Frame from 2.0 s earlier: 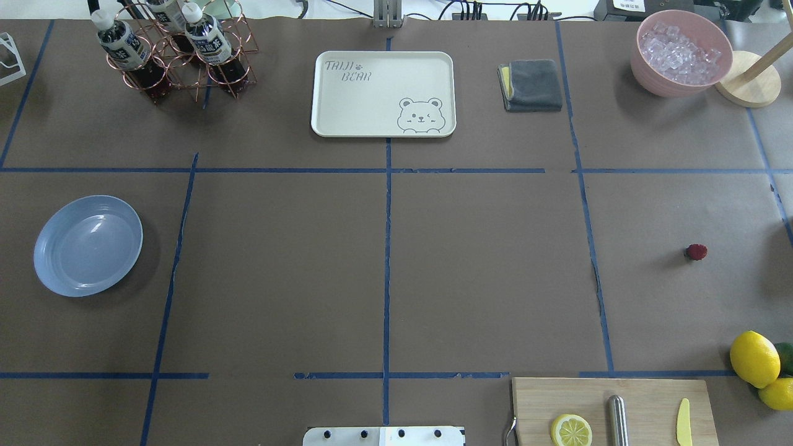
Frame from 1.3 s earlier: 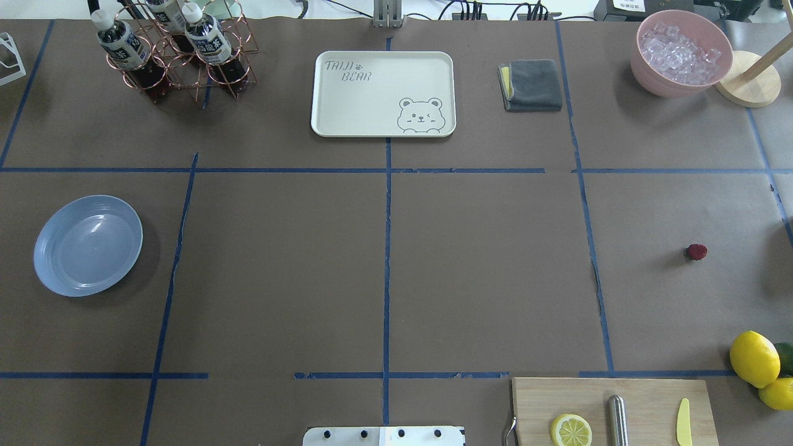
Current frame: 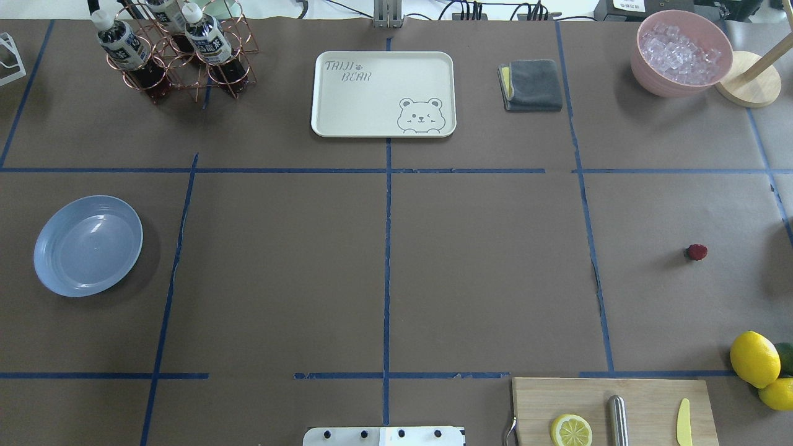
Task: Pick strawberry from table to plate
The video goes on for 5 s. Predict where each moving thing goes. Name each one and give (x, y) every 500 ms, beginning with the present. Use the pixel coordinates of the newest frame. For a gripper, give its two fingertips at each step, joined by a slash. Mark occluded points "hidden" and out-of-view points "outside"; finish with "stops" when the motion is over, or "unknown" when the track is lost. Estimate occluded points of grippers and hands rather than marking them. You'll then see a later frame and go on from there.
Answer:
blue plate: (88, 245) (88, 245) (88, 245) (88, 245) (88, 245) (91, 246) (110, 235) (165, 212) (270, 201) (374, 242) (390, 248)
robot's left gripper: outside outside (3, 199)/(32, 216) (23, 207)/(52, 224) (39, 218)/(65, 235) (50, 222)/(65, 232) (69, 215)/(71, 216) (102, 190)/(104, 190) (225, 203)/(227, 202) (319, 249)/(322, 248) (337, 255)/(339, 255)

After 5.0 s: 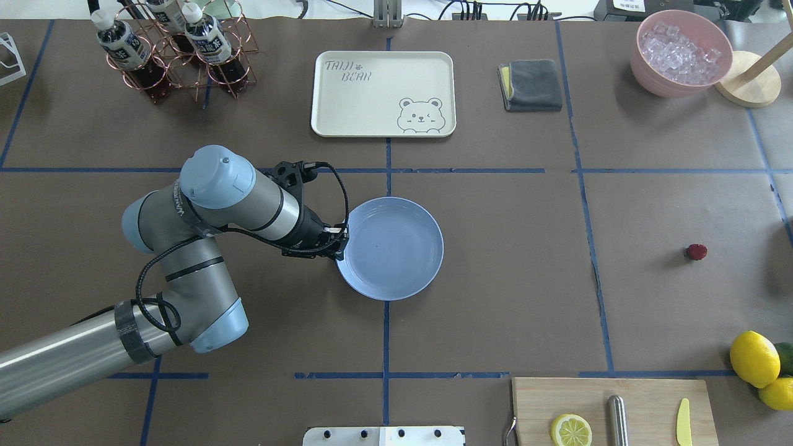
robot's left gripper: (337, 255)/(339, 255) (337, 257)/(339, 256) (329, 256)/(348, 252) (283, 239)/(307, 234) (187, 213)/(211, 215) (149, 208)/(174, 212) (147, 207)/(174, 211) (147, 207)/(174, 211) (145, 207)/(173, 211) (96, 203)/(123, 213) outside/(27, 205)
robot's right gripper: outside outside outside (741, 226)/(778, 220) (686, 244)/(727, 239) (682, 254)/(723, 248) (681, 257)/(717, 252) (685, 256)/(705, 253) (677, 247)/(691, 245) (612, 230)/(626, 230) (508, 239)/(522, 241)

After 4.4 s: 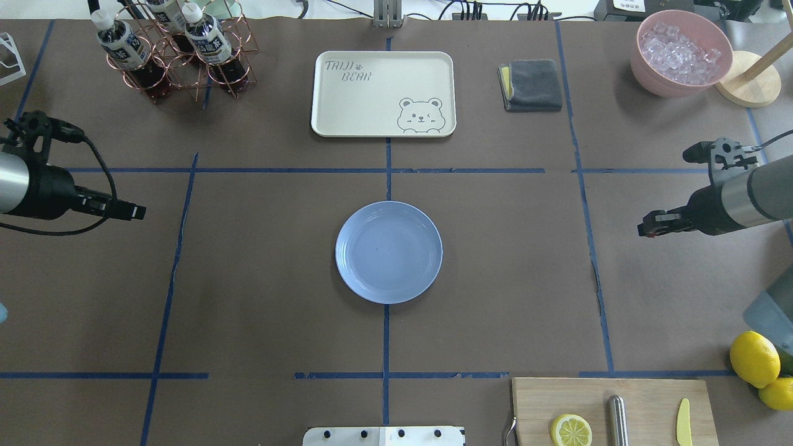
robot's left gripper: (115, 204)/(143, 213) (27, 192)/(54, 208) outside outside outside outside outside outside outside outside outside
robot's right gripper: (637, 232)/(651, 231) (536, 234)/(550, 237) (434, 256)/(449, 260) (383, 249)/(398, 253) (381, 249)/(396, 254) (384, 250)/(399, 255) (385, 250)/(400, 255) (381, 250)/(403, 258) (369, 238)/(411, 255) (428, 229)/(476, 243) (552, 216)/(600, 217)

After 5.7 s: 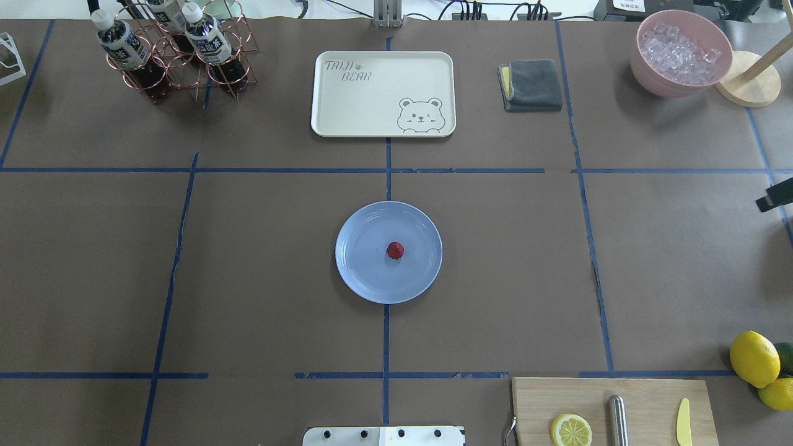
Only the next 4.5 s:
robot's right gripper: (754, 208)/outside outside outside outside outside outside outside outside outside outside

